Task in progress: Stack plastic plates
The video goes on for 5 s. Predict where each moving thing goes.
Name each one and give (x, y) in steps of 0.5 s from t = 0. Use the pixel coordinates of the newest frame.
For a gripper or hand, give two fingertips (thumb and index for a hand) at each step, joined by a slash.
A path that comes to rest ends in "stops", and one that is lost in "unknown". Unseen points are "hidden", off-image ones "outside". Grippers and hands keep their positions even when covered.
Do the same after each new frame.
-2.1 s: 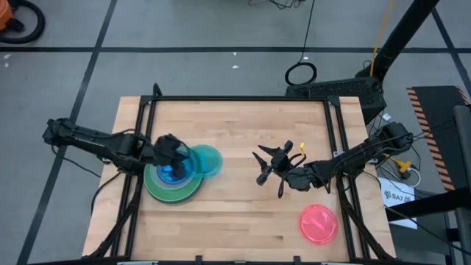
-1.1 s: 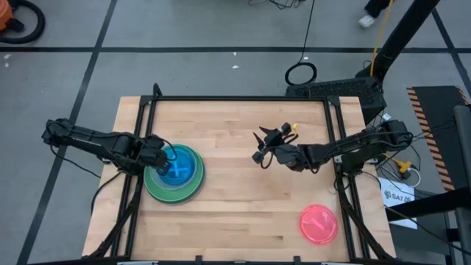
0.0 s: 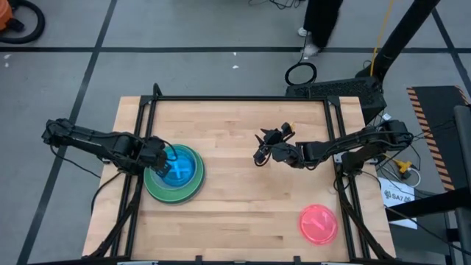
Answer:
translucent pink plate: (318, 224) (318, 224) (318, 224) (318, 224) (318, 224) (318, 224) (318, 224) (318, 224) (318, 224) (318, 221) (319, 214)
hand on the left: outside outside outside (201, 28)/(199, 31) (193, 47)/(190, 50) (184, 78)/(181, 82) (181, 98)/(178, 101) (184, 98)/(181, 102) (191, 78)/(187, 82) (171, 59)/(167, 63) (170, 62)/(167, 67)
hand on the right: outside (302, 5)/(308, 9) (284, 24)/(286, 29) (267, 43)/(270, 47) (268, 60)/(270, 63) (260, 63)/(260, 67) (246, 60)/(245, 66) (238, 42)/(239, 46) (238, 30)/(240, 35) (236, 28)/(238, 32) (226, 29)/(229, 33)
robot's left gripper: (160, 161)/(162, 163) (160, 162)/(162, 164) (160, 163)/(163, 165) (161, 162)/(163, 164) (159, 160)/(165, 165) (169, 160)/(175, 166) (186, 152)/(191, 161) (188, 146)/(193, 156) stops
robot's right gripper: (255, 135)/(260, 130) (255, 135)/(260, 130) (255, 135)/(260, 130) (255, 135)/(260, 130) (255, 134)/(260, 130) (252, 137)/(257, 132) (247, 164)/(249, 158) (270, 204)/(275, 201) (295, 225)/(302, 222) (296, 230)/(303, 228) (302, 222)/(308, 219)

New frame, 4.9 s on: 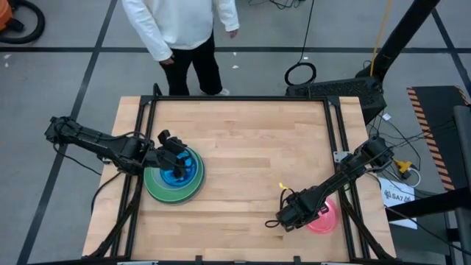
translucent pink plate: (319, 214) (318, 213) (298, 198) (274, 179) (232, 165) (199, 159) (180, 164) stops
hand on the left: (174, 58)/(172, 63) (150, 76)/(146, 79) (163, 74)/(160, 78) (177, 56)/(172, 60) (206, 38)/(202, 41) outside outside (191, 24)/(187, 27) (206, 32)/(202, 36) (166, 60)/(163, 63) (178, 64)/(174, 68)
hand on the right: (229, 33)/(232, 38) (214, 11)/(218, 14) (200, 10)/(203, 13) outside outside (241, 27)/(244, 29) (248, 29)/(251, 31) outside outside (234, 18)/(237, 21) (242, 25)/(245, 28)
robot's left gripper: (188, 146)/(192, 156) (188, 146)/(192, 156) (188, 146)/(192, 156) (188, 146)/(192, 156) (188, 142)/(193, 151) (182, 120)/(189, 130) (172, 113)/(180, 123) stops
robot's right gripper: (302, 223)/(308, 220) (301, 219)/(305, 217) (289, 209)/(289, 208) (274, 191)/(274, 191) (246, 174)/(246, 174) (218, 160)/(218, 160) (198, 163)/(198, 163) (198, 164)/(198, 164) (199, 165)/(199, 164) (195, 167)/(192, 165) (196, 165)/(192, 161)

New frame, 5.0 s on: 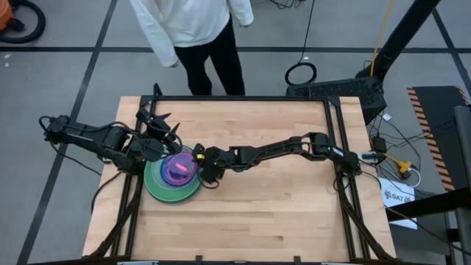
hand on the left: (178, 64)/(174, 68) (202, 70)/(200, 75) (195, 61)/(194, 66) (181, 49)/(182, 53) (171, 49)/(173, 52) (172, 46)/(175, 50) (182, 46)/(183, 50) (194, 59)/(191, 63) (203, 71)/(200, 74) (214, 72)/(211, 79) (193, 66)/(188, 79)
hand on the right: (242, 25)/(245, 28) (268, 40)/(271, 43) outside outside outside outside outside outside outside outside outside
robot's left gripper: (172, 114)/(180, 123) (172, 119)/(180, 127) (176, 129)/(183, 138) (175, 132)/(182, 141) (175, 138)/(181, 148) (183, 157)/(187, 168) (206, 176)/(204, 184) (209, 164)/(206, 171) (193, 151)/(192, 158) (179, 137)/(179, 144) (176, 136)/(177, 143)
robot's right gripper: (196, 165)/(192, 161) (192, 169)/(190, 163) (195, 166)/(194, 159) (194, 164)/(194, 158) (201, 161)/(201, 157) (229, 156)/(229, 154) (253, 148)/(253, 147) (274, 147)/(275, 146) (285, 145)/(286, 144) (290, 143)/(290, 142) (294, 141)/(295, 140)

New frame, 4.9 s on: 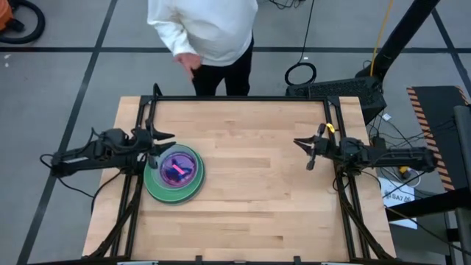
hand on the left: (199, 64)/(193, 79) (171, 76)/(169, 79) (178, 81)/(175, 86) (184, 86)/(182, 93) (189, 85)/(187, 92) (194, 79)/(190, 87) (198, 74)/(194, 81) (208, 57)/(204, 65) (217, 46)/(214, 53) (220, 50)/(215, 55) (217, 54)/(212, 59)

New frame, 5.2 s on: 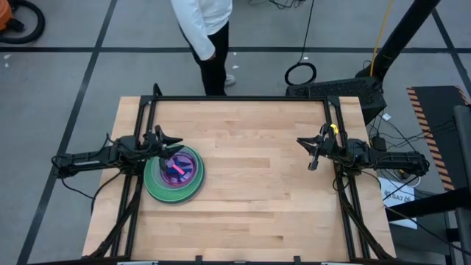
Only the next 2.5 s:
hand on the right: outside outside (242, 49)/(245, 52) (253, 25)/(256, 28) (273, 8)/(277, 11) outside

